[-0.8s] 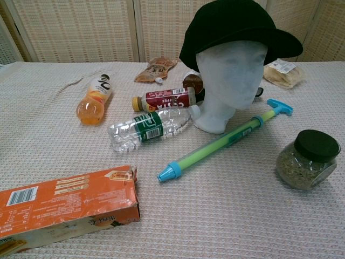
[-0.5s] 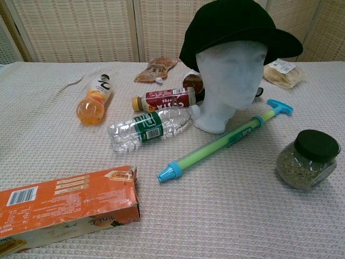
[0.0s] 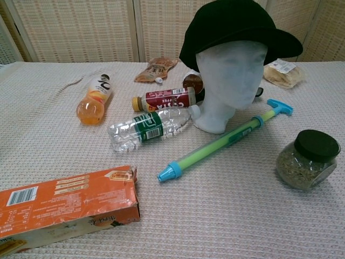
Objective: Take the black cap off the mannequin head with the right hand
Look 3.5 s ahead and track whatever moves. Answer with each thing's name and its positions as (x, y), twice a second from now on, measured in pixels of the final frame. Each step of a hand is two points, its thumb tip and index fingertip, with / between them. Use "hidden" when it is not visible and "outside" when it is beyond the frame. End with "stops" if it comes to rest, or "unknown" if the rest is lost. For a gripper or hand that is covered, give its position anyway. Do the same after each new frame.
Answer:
black cap: (236, 32) (236, 32) (236, 33) (240, 28) (258, 21) (298, 45) (323, 76) (319, 94)
right robot hand: outside (343, 80)/(324, 24) (296, 62)/(288, 37) (283, 34)/(280, 16) (299, 11)/(295, 2) outside outside outside

